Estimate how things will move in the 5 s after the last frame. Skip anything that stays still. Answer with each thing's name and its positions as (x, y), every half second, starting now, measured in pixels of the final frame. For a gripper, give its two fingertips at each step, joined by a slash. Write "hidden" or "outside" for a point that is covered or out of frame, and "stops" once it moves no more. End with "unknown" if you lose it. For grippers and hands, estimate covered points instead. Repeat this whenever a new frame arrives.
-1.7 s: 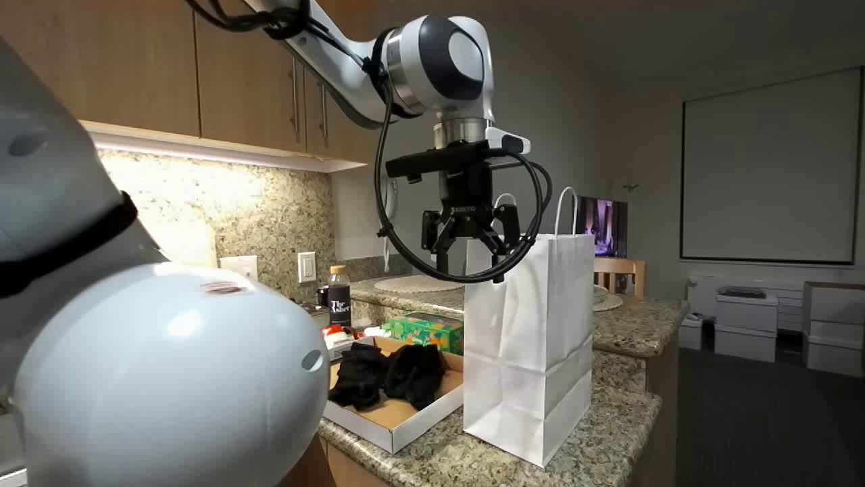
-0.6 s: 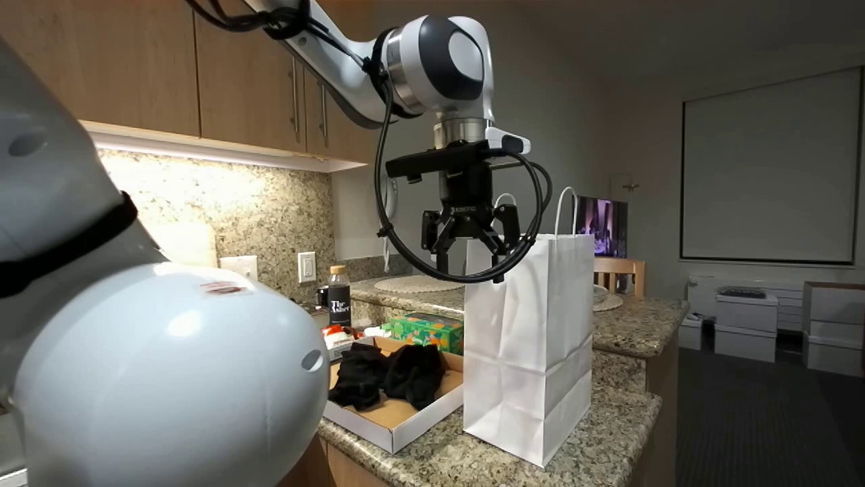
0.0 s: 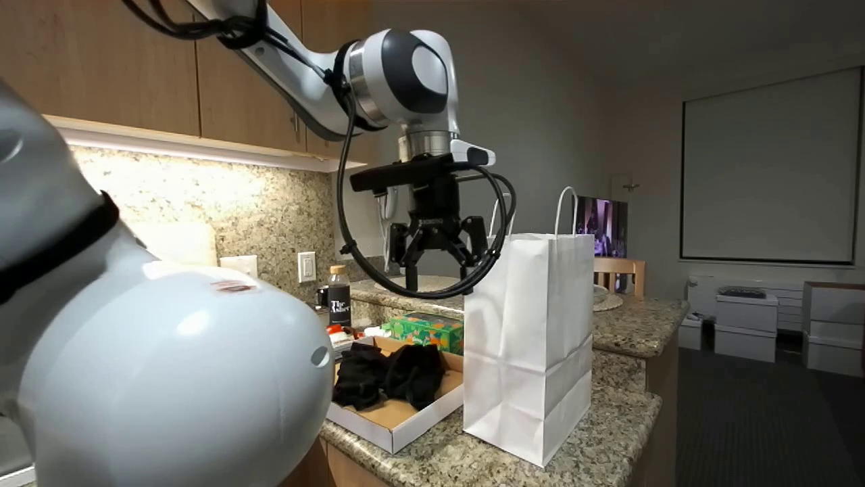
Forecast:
bundle of black socks: (359, 376) (359, 376) (359, 376) (359, 376) (359, 376) (359, 376) (359, 376) (355, 375) (347, 364) (338, 309) (351, 223)
black sock: (399, 377) (399, 377) (399, 377) (399, 377) (399, 377) (399, 377) (398, 377) (391, 379) (383, 381) stops
black sock: (406, 357) (406, 357) (406, 357) (406, 357) (406, 357) (406, 357) (405, 357) (400, 357) (391, 358) stops
black sock: (424, 377) (424, 377) (424, 377) (424, 377) (424, 377) (424, 377) (424, 377) (418, 377) (410, 376) stops
gripper: (468, 294)/(417, 292) (402, 281)/(354, 282) (357, 267)/(315, 271) (364, 273)/(330, 271) (356, 318)/(329, 315) (363, 355)/(345, 348) (367, 382)/(354, 372) (359, 378)/(354, 373) (339, 369)/(337, 367) (331, 303)/(329, 302) (343, 208)/(341, 209)

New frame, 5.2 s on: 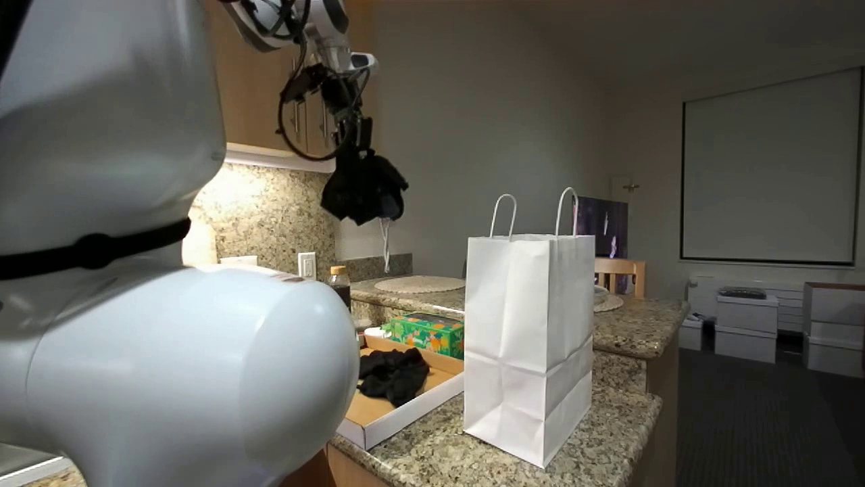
bundle of black socks: (364, 187) (432, 135) (489, 126) (531, 148) (542, 175) (530, 162) (520, 147) (514, 158) (520, 171) (530, 175) (537, 179)
gripper: (364, 171)/(361, 172) (433, 115)/(430, 116) (489, 103)/(485, 105) (548, 101)/(542, 103) (543, 161)/(536, 162) (529, 143)/(522, 144) (523, 110)/(517, 112) (513, 138)/(507, 139) (523, 150)/(517, 150) (535, 151)/(528, 150) (542, 162)/(536, 160)

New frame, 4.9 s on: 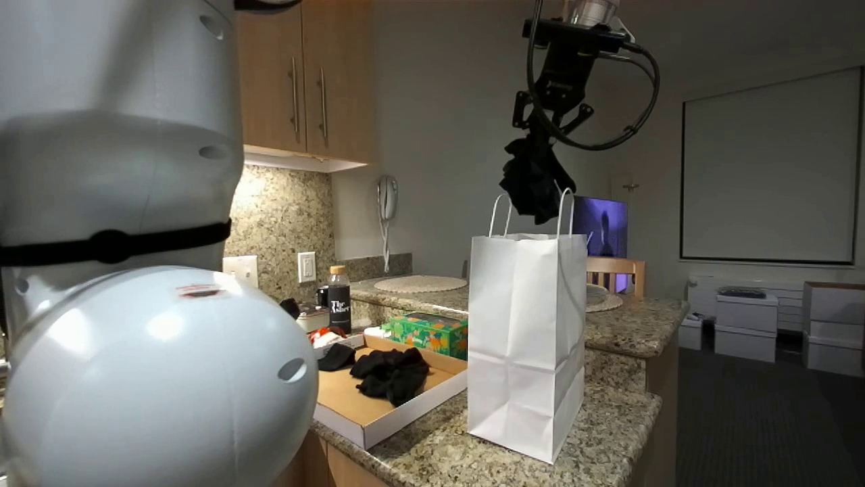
gripper: (541, 158)/(535, 156) (541, 173)/(535, 171) (541, 182)/(523, 176) (552, 173)/(512, 162) (488, 138)/(443, 138) (394, 192)/(359, 190) (372, 269)/(346, 263) (368, 297)/(346, 291) (372, 328)/(349, 323) (391, 361)/(368, 352) (381, 377)/(360, 367)

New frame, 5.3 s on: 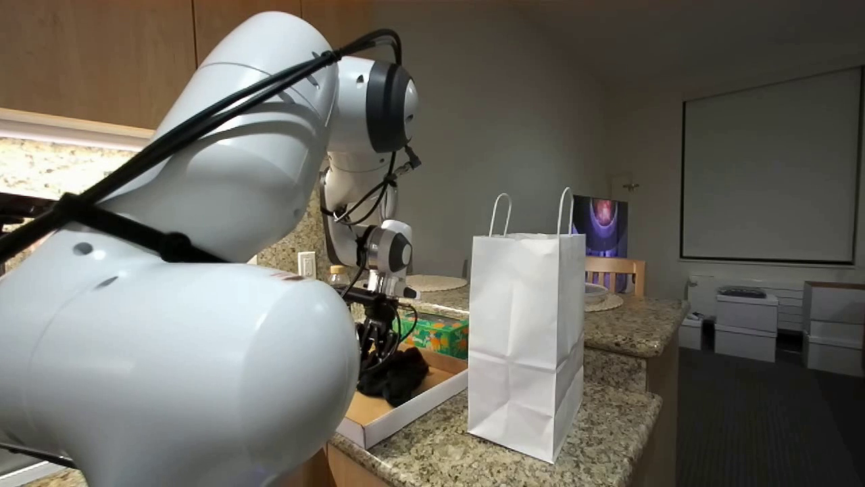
black sock: (374, 384) (368, 385) (368, 386) (368, 386) (368, 386) (368, 386) (366, 385) (361, 384) (356, 379) (349, 358) (339, 300)
black sock: (395, 381) (395, 384) (395, 384) (395, 384) (395, 384) (395, 384) (393, 384) (386, 384) (381, 384) (375, 377) (358, 340)
gripper: (376, 373)/(363, 367) (352, 357)/(350, 356) (349, 331)/(345, 330) (356, 260)/(353, 260) (364, 308)/(347, 305) (370, 360)/(342, 350) (360, 389)/(335, 376) (354, 394)/(338, 385) (349, 394)/(345, 392) (346, 382)/(344, 381) (341, 318)/(338, 317)

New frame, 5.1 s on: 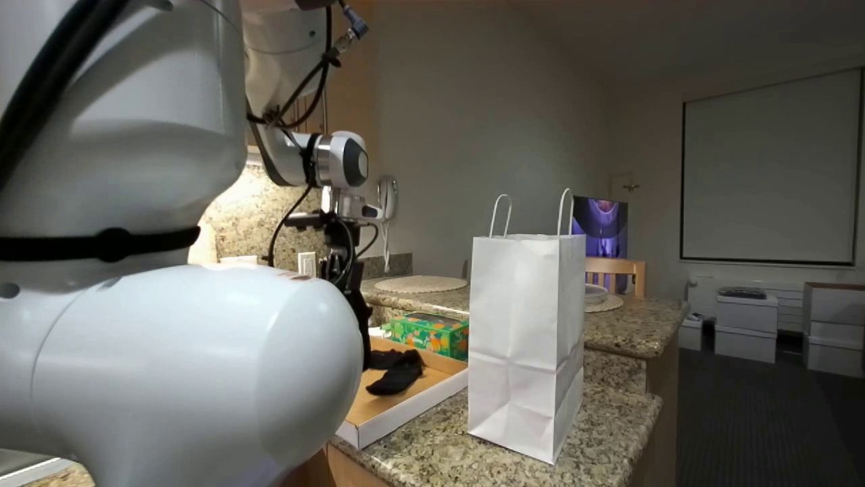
black sock: (338, 292) (355, 202) (383, 111) (454, 79) (498, 102) (510, 138) (514, 160) hidden hidden hidden hidden
black sock: (355, 335) (378, 248) (415, 163) (487, 133) (525, 162) (530, 197) (528, 218) hidden hidden hidden hidden
gripper: (340, 307)/(336, 306) (342, 216)/(339, 216) (391, 121)/(387, 122) (471, 80)/(466, 81) (513, 118)/(507, 119) (525, 151)/(519, 152) (532, 163)/(508, 164) (526, 149)/(483, 151) (425, 148)/(387, 148) (378, 221)/(351, 216) (377, 316)/(357, 306)

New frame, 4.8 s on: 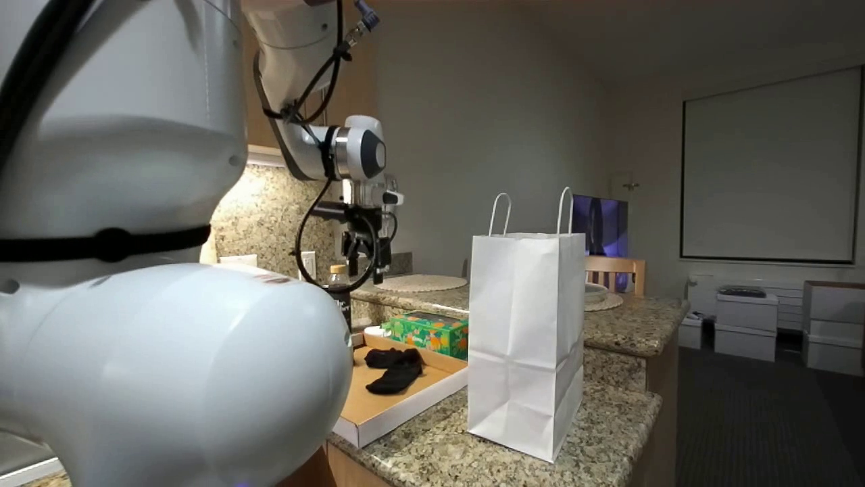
black sock: (387, 360) (387, 360) (387, 360) (387, 360) (385, 363) (381, 363) (368, 335) (362, 261) (403, 185) (480, 139) (526, 111)
gripper: (377, 283)/(355, 276) (380, 346)/(363, 334) (385, 358)/(372, 343) (388, 365)/(377, 351) (383, 366)/(377, 360) (377, 365)/(375, 364) (367, 340)/(365, 339) (364, 263)/(362, 262) (404, 186)/(402, 186) (471, 126)/(468, 126) (555, 127)/(549, 127)

